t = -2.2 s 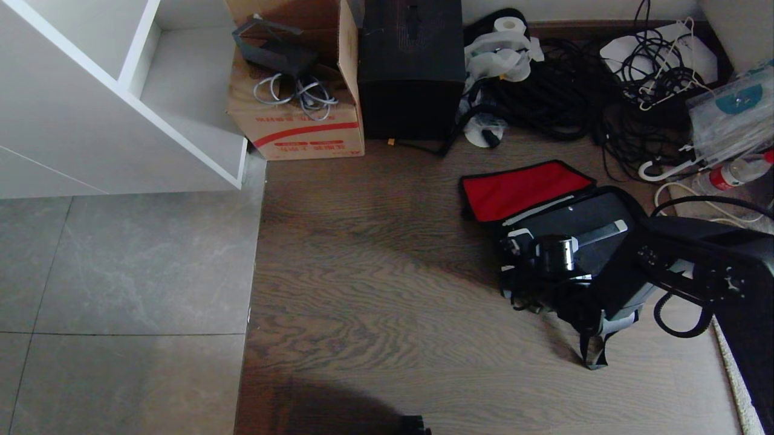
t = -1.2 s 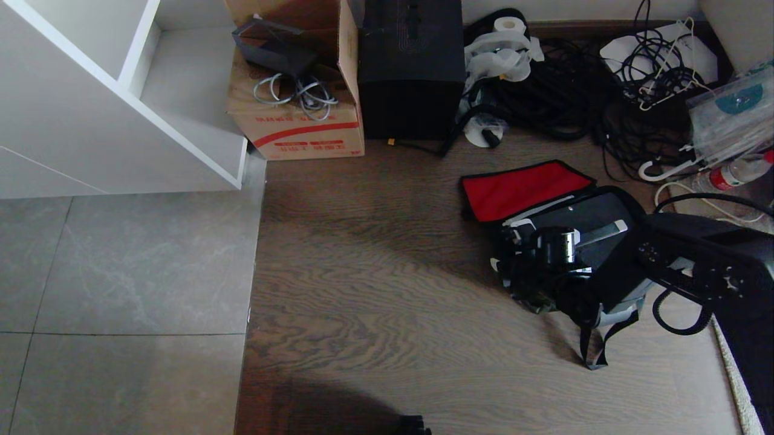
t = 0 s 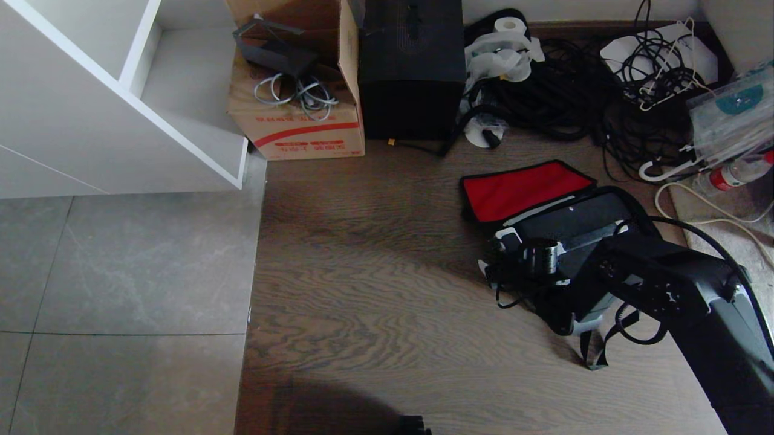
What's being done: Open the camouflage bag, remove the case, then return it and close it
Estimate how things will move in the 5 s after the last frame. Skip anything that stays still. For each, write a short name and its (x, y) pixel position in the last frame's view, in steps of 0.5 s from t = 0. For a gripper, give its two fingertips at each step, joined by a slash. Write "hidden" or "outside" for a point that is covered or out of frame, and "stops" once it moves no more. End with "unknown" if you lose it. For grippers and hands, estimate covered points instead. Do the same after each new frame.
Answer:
right gripper: (479, 260)/(499, 239) (489, 254)/(502, 238) (500, 252)/(509, 239) (505, 256)/(515, 241) (489, 267)/(509, 245) (481, 273)/(505, 249) (478, 278)/(503, 252) (486, 274)/(507, 251) (495, 268)/(511, 249) (504, 261)/(515, 247) (514, 256)/(526, 242)

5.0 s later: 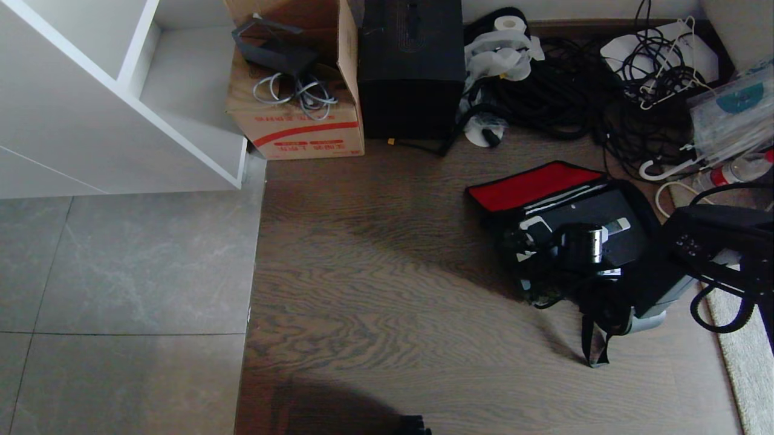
right gripper: (514, 256)/(526, 242) (515, 242)/(531, 231) (513, 253)/(535, 236) (530, 256)/(550, 241) (532, 274)/(558, 256) (519, 282)/(550, 264) (518, 287)/(546, 268) (519, 288)/(543, 269) (518, 288)/(540, 270) (513, 292)/(540, 273) (538, 290)/(561, 272)

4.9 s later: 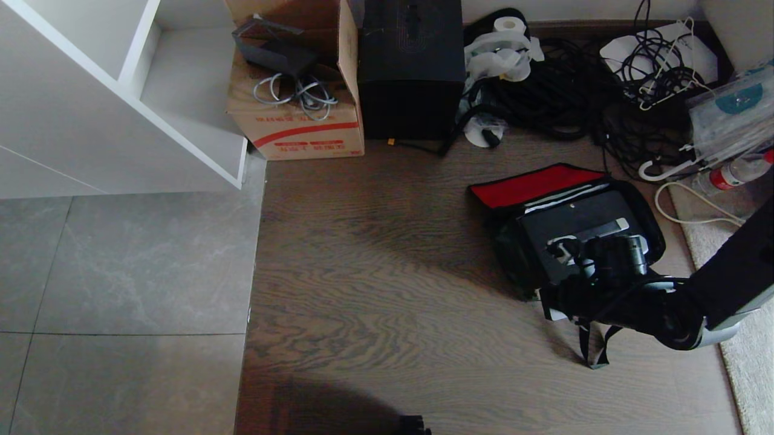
right gripper: (536, 290)/(559, 272) (555, 288)/(576, 274) (574, 286)/(593, 275) (592, 285)/(609, 277) (590, 295)/(604, 286) (586, 297)/(599, 289) (582, 298)/(594, 290) (578, 300)/(589, 291) (574, 300)/(584, 291) (564, 300)/(574, 292) (554, 301)/(564, 293)

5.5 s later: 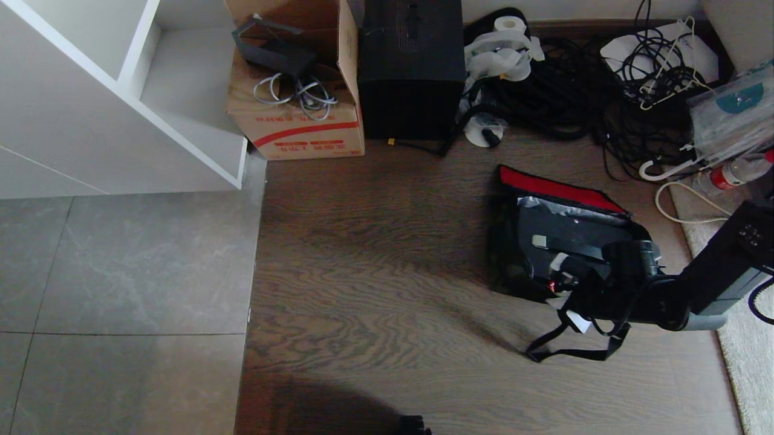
camouflage bag with red-lined flap: (570, 247) (551, 263) (542, 278) stops
black case with metal handle: (573, 254) (556, 268) (542, 286) stops
right gripper: (544, 301)/(554, 294) (507, 297)/(516, 291) (499, 322)/(510, 312) (527, 330)/(558, 306) (602, 327)/(648, 307) (656, 346)/(715, 331) (682, 380)/(747, 365) (700, 404)/(769, 390) (704, 410)/(773, 396) (706, 410)/(773, 396) (690, 379)/(752, 369)

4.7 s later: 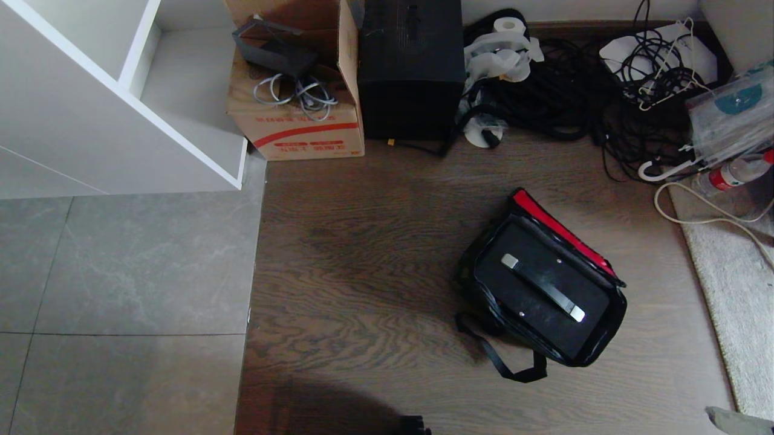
right gripper: (706, 410)/(773, 396) (682, 364)/(742, 356) (655, 314)/(707, 311) (623, 245)/(666, 256) (610, 232)/(650, 265) (606, 249)/(639, 289) (599, 252)/(630, 296) (601, 252)/(627, 296) (601, 253)/(624, 292) (605, 258)/(620, 279) (611, 261)/(619, 268)

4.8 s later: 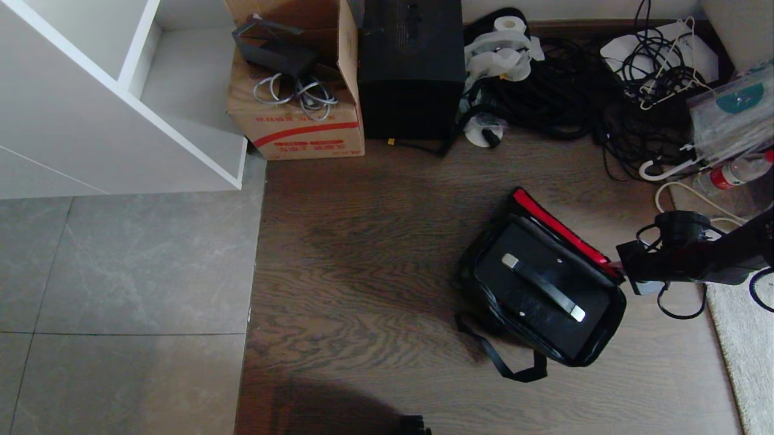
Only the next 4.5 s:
camouflage bag with red-lined flap: (541, 280) (542, 281) (547, 278) (560, 265) (562, 262) (541, 280) stops
right gripper: (608, 265)/(617, 271) (616, 257)/(624, 264) (628, 274)/(634, 277) (629, 288)/(635, 288) (609, 308)/(617, 305) (582, 341)/(595, 339) (599, 315)/(618, 333) (617, 289)/(641, 327) (613, 264)/(638, 310) (600, 242)/(623, 289)

